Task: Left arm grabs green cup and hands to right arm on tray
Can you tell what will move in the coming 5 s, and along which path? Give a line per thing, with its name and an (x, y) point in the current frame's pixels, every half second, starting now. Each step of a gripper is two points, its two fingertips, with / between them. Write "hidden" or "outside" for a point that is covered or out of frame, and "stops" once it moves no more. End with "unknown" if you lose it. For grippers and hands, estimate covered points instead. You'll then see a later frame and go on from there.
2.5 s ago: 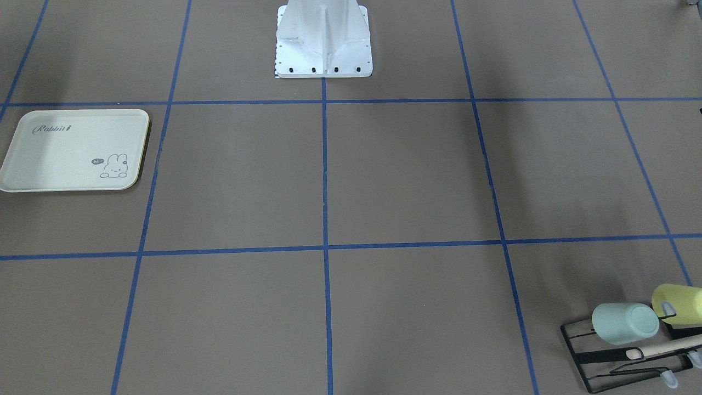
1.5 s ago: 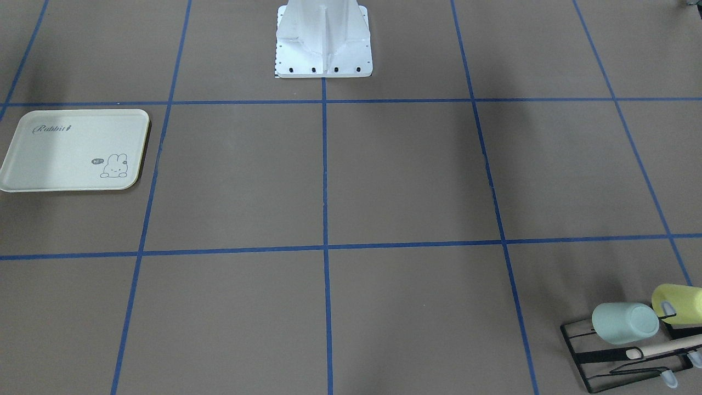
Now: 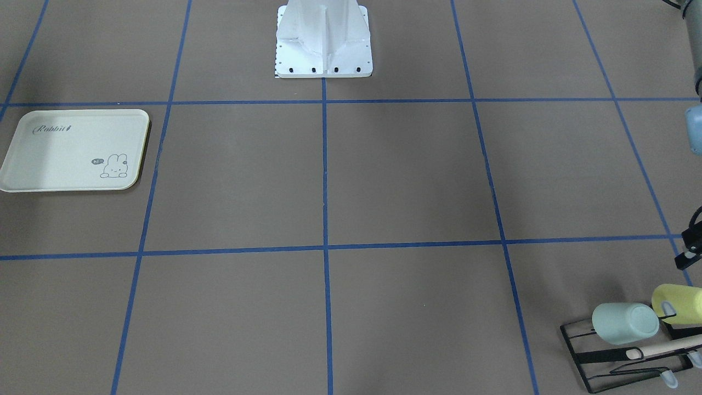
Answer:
robot's left gripper: outside/(685, 270) (692, 316)/(637, 300) (678, 329)/(623, 315) (669, 329)/(616, 315) (660, 327)/(608, 312) (659, 326)/(608, 312) (659, 327)/(610, 314) (657, 331)/(609, 319) stops

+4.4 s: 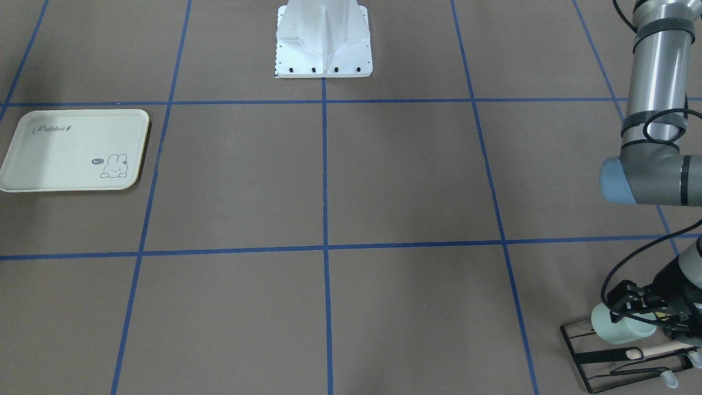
pale green cup: (625, 323) (626, 323) (627, 323) (635, 320) (644, 317) (652, 313) (638, 307) (624, 301) (589, 278) (514, 223) (438, 168)
robot's left gripper: (666, 334)/(617, 323) (663, 333)/(615, 322) (659, 332)/(615, 321) (657, 333)/(621, 324) (673, 336)/(635, 327) (687, 324)/(651, 313) outside/(683, 303) (690, 311)/(657, 299) (628, 299)/(600, 289) (551, 253)/(529, 243) (467, 175)/(446, 163)

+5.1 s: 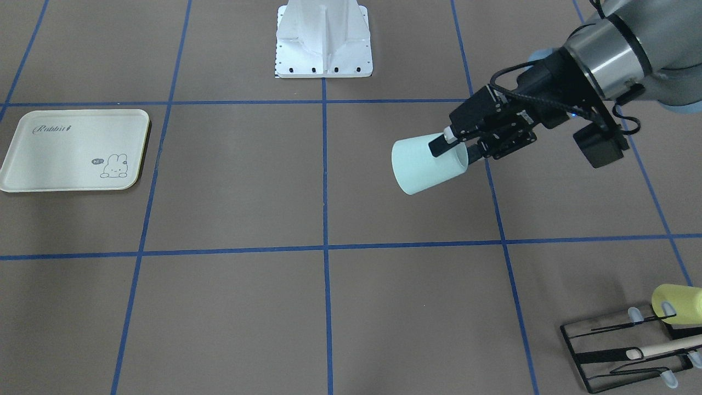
pale green cup: (429, 161) (367, 101) (324, 54) (312, 31) (301, 9) (296, 0) (294, 0) (289, 0) (285, 0) stops
robot's left gripper: (457, 166)/(436, 153) (380, 99)/(359, 82) (348, 53)/(329, 32) (327, 16)/outside (323, 2)/outside (323, 3)/outside (321, 1)/outside outside outside outside outside
robot's right gripper: outside outside (82, 53)/(82, 105) outside/(150, 60) outside/(211, 21) outside outside outside outside outside outside

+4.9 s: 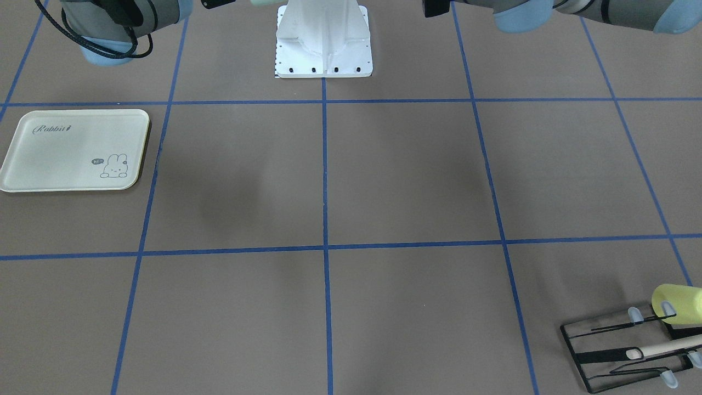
pale green cup: (280, 0) (281, 0) (283, 0) (284, 0) (283, 1) (283, 2) (274, 10) (244, 39) (214, 68) (168, 98) (107, 128)
robot's left gripper: outside outside outside outside outside outside (320, 2)/outside (325, 12)/outside (347, 39)/outside (387, 91)/(357, 56) (452, 147)/(414, 123)
robot's right gripper: outside outside outside outside outside outside outside outside (218, 41)/(218, 43) (169, 94)/(169, 95) (119, 141)/(118, 142)

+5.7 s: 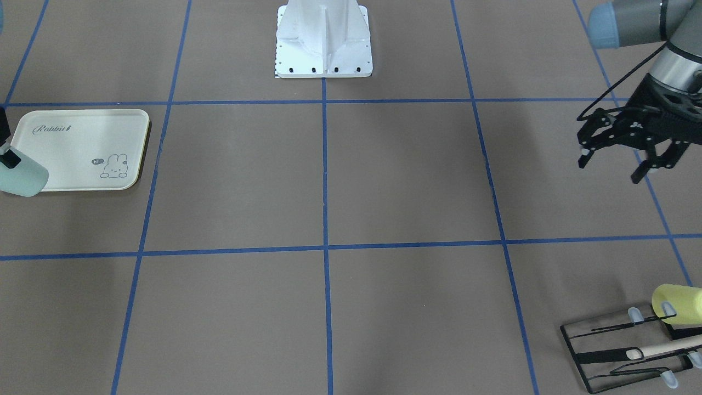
pale green cup: (16, 172) (16, 165) (16, 157) (22, 150) (48, 146) (71, 141) (57, 136) (70, 138) (82, 139) stops
robot's left gripper: (631, 185)/(582, 170) outside/(678, 156) outside outside stops
robot's right gripper: (19, 165)/(17, 165) (15, 169)/(13, 169) (22, 150)/(19, 150) (22, 144)/(20, 144) (53, 143)/(51, 142) (89, 142)/(87, 142) (76, 138)/(74, 138) (88, 141)/(86, 141) (99, 144)/(89, 141) (100, 139)/(63, 133) (52, 142)/(4, 139)

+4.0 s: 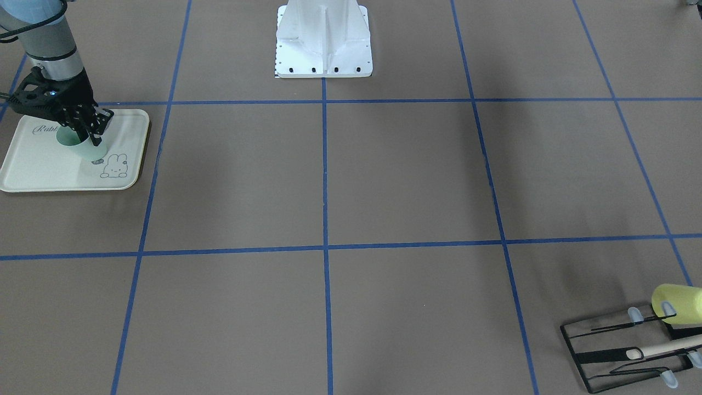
robot's right gripper: (98, 144)/(89, 142) (101, 139)/(66, 133) (56, 141)/(9, 138) outside outside outside outside outside outside outside outside

